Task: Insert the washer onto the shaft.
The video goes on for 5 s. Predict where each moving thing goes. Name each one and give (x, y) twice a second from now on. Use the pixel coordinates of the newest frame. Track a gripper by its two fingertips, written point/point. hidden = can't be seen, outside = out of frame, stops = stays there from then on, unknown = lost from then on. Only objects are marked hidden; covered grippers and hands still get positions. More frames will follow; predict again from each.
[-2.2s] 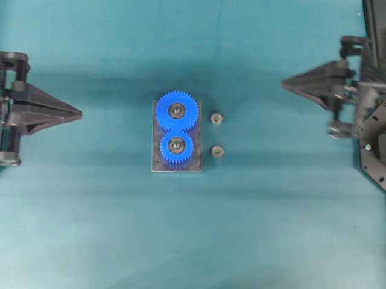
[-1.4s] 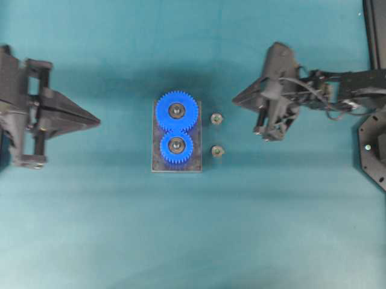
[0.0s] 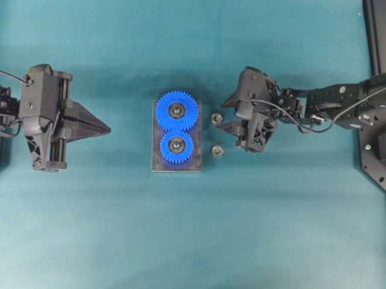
small metal washer: (217, 119) (217, 119) (217, 119) (211, 117) (191, 111) (179, 109) stops
robot's right gripper: (219, 129)/(224, 105) (216, 130)/(221, 108) (218, 127)/(220, 116) (214, 124)/(215, 113) (190, 117)/(191, 104) (177, 114)/(179, 102) (177, 114)/(178, 102) (177, 115)/(178, 103) (176, 117)/(181, 89) (181, 124)/(187, 90) (219, 152)/(221, 118)

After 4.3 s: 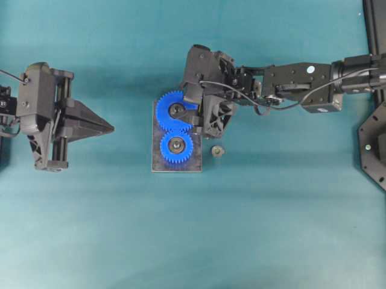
small metal washer: (218, 151) (218, 151) (218, 151) (218, 151) (218, 151) (218, 151) (218, 153) (208, 150) (187, 144) (180, 144) (178, 144)
robot's right gripper: (175, 118)/(182, 85) (206, 144)/(208, 109) (223, 155)/(226, 122) (218, 163)/(220, 135) (220, 163)/(221, 138) (222, 161)/(222, 148) (225, 164)/(225, 152) (213, 159)/(213, 147) (186, 152)/(186, 138) (181, 150)/(180, 137) (178, 150)/(178, 137)

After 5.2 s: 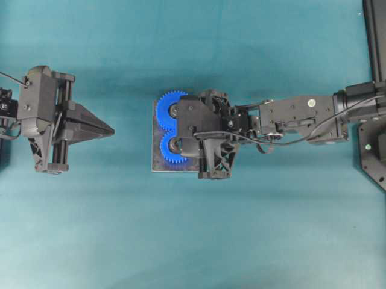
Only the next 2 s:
robot's right gripper: (180, 151)/(180, 138) (178, 150)/(178, 137) (177, 150)/(177, 137) (176, 150)/(177, 120) (179, 149)/(180, 118)

